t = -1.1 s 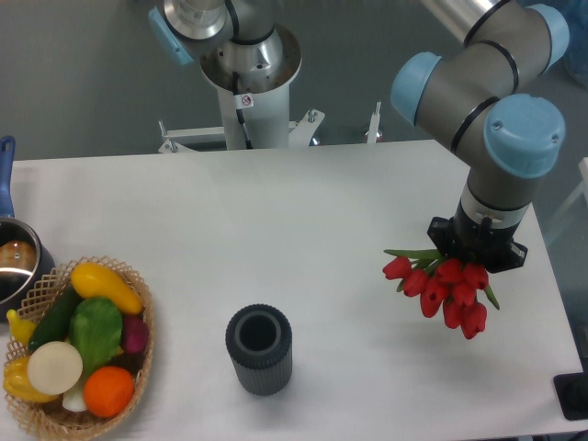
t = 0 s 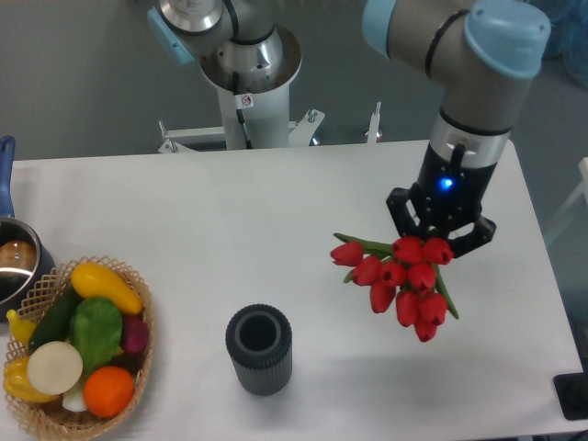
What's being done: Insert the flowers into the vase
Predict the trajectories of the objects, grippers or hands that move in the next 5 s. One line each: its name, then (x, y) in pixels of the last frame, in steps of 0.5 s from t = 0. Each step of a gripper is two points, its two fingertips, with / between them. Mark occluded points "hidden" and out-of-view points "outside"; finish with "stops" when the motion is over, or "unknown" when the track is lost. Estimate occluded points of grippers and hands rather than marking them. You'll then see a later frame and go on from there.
red tulip bouquet: (402, 280) (385, 276) (367, 272) (364, 253) (363, 240) (346, 208) (308, 237) (292, 257) (274, 274) (260, 290) (256, 302)
gripper: (420, 262)/(420, 262) (394, 278)/(394, 278) (381, 274)/(381, 274) (376, 259)/(375, 258) (377, 252)/(375, 251) (354, 220)/(351, 217) (313, 259)/(307, 254) (302, 277)/(297, 272) (286, 290)/(279, 284) (265, 308)/(259, 301) (261, 313)/(255, 307)

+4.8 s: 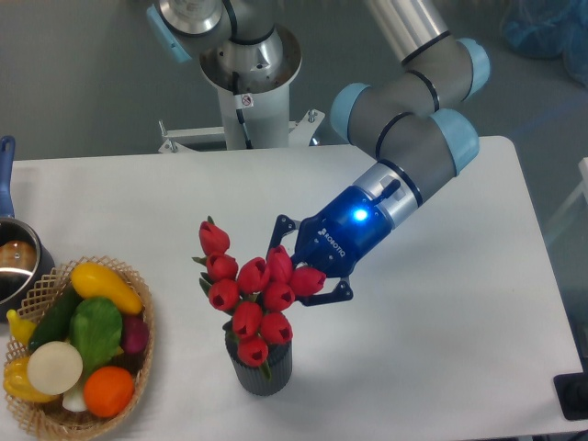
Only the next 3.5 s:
red tulip bouquet: (255, 296) (257, 311) (253, 315) (249, 319) (235, 323) stops
gripper: (261, 311)/(255, 304) (268, 324)/(262, 318) (271, 332)/(259, 319) (273, 337)/(257, 319) (284, 342)/(250, 303) (294, 342)/(251, 294) (358, 315)/(308, 272) (439, 289)/(384, 263)

